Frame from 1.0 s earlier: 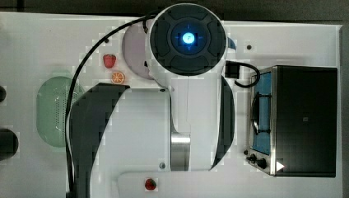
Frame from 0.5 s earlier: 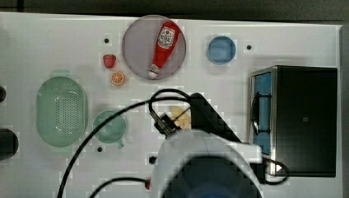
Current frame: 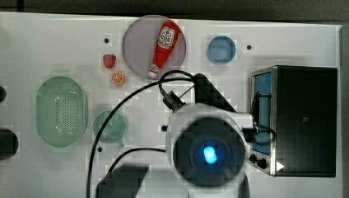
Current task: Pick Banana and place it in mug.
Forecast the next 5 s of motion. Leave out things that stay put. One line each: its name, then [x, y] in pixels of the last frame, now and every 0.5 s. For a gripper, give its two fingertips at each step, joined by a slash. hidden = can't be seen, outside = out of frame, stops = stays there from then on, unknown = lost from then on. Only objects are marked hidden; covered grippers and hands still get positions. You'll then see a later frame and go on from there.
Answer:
yellow peeled banana: hidden [182, 118] hidden hidden hidden [182, 118] [184, 119] [190, 115] hidden [82, 139] hidden
gripper: [201, 131]/[177, 103] [199, 138]/[177, 126] [195, 126]/[172, 122] [195, 121]/[174, 119] [194, 119]/[178, 117] [191, 116]/[180, 115] [194, 121]/[184, 120] [207, 117]/[191, 114] [175, 126]/[159, 122] [101, 138]/[87, 134] [90, 130]/[78, 126]

